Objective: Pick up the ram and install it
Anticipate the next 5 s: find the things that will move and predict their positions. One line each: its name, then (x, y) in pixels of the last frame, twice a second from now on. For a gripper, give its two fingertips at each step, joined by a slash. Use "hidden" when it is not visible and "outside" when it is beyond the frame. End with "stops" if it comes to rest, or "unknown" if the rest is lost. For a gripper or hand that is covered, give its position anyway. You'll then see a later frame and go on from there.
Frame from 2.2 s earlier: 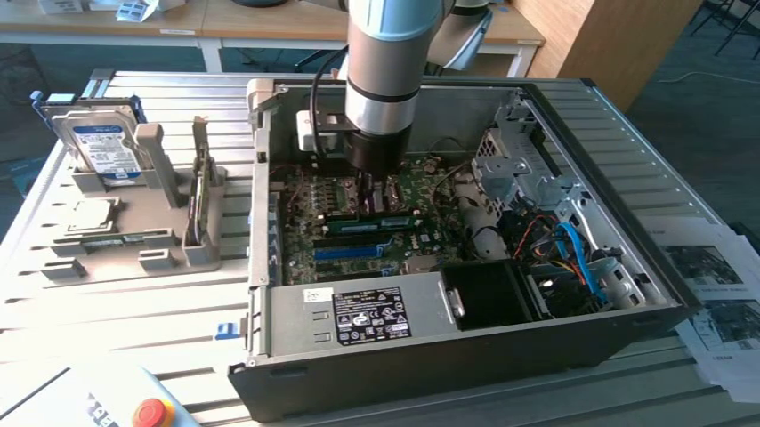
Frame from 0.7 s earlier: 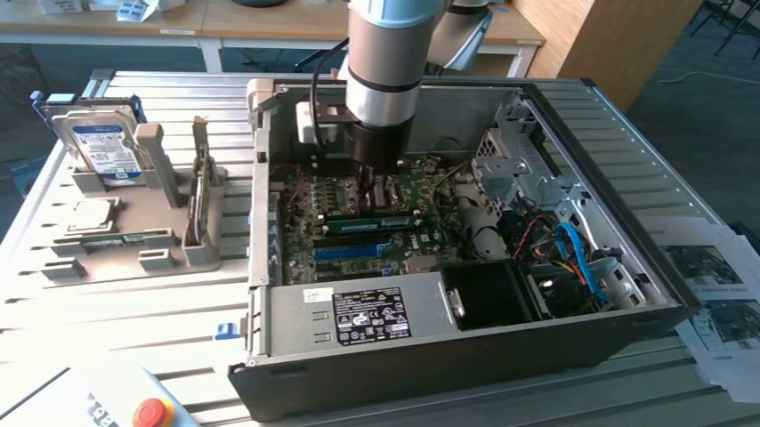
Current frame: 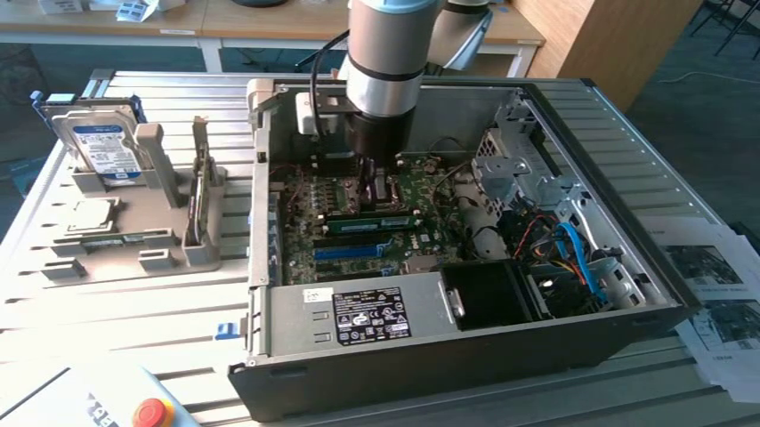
gripper: (366, 207)/(366, 208) (366, 204)/(366, 204) (367, 200)/(367, 200) (367, 197)/(367, 197) (367, 194)/(367, 194) (367, 194)/(367, 194) (373, 194)/(373, 194) (379, 194)/(379, 194) (380, 194)/(380, 194) (381, 194)/(381, 194) (382, 187)/(382, 188)

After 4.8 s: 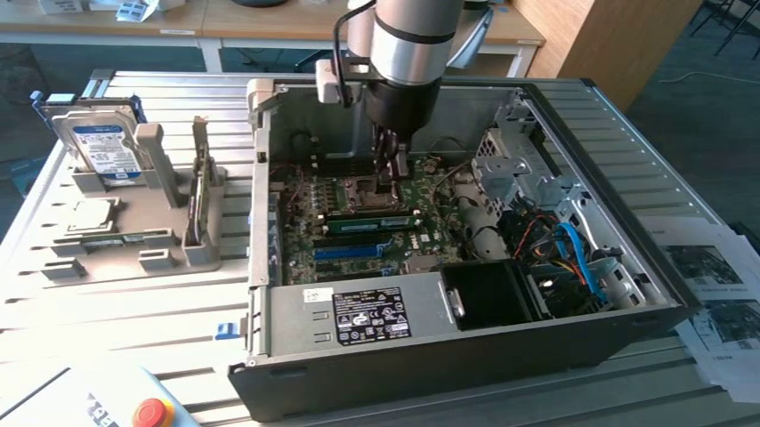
gripper: (381, 190)/(381, 190) (382, 183)/(382, 183) (383, 175)/(383, 175) stops

